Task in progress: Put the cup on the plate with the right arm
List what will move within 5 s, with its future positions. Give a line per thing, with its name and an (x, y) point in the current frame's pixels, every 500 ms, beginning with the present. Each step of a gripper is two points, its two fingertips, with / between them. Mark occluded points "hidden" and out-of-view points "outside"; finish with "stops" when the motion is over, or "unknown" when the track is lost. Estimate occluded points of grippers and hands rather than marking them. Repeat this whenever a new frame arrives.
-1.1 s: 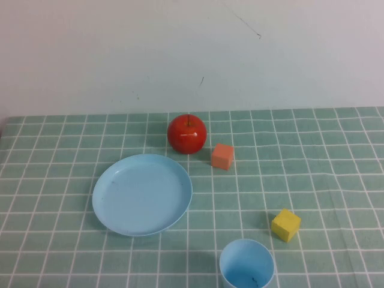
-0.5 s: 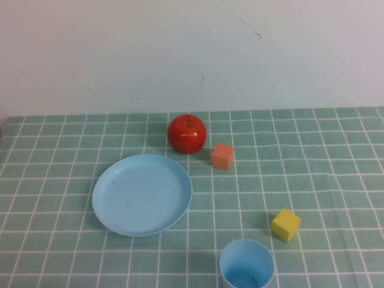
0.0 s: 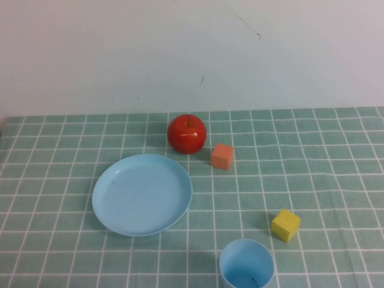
light blue cup: (247, 267) (247, 267) (247, 267) (247, 267) (243, 250) (238, 222) (208, 182) (163, 174) (159, 174) (148, 173) (143, 173)
robot's right gripper: outside outside outside (293, 254)/(299, 231) (257, 253)/(262, 231) (260, 247)/(260, 245) (215, 162)/(216, 161) (165, 157)/(166, 156) (165, 166)/(166, 164) (152, 148)/(158, 138) (169, 121)/(169, 120)

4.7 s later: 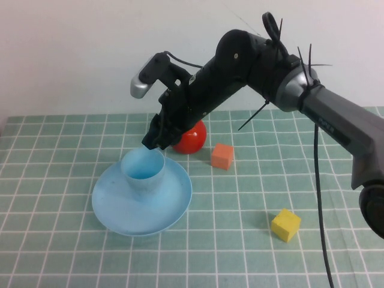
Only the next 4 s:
robot's right gripper: (148, 142)/(155, 131) (186, 71)/(187, 71) outside outside outside outside outside outside outside

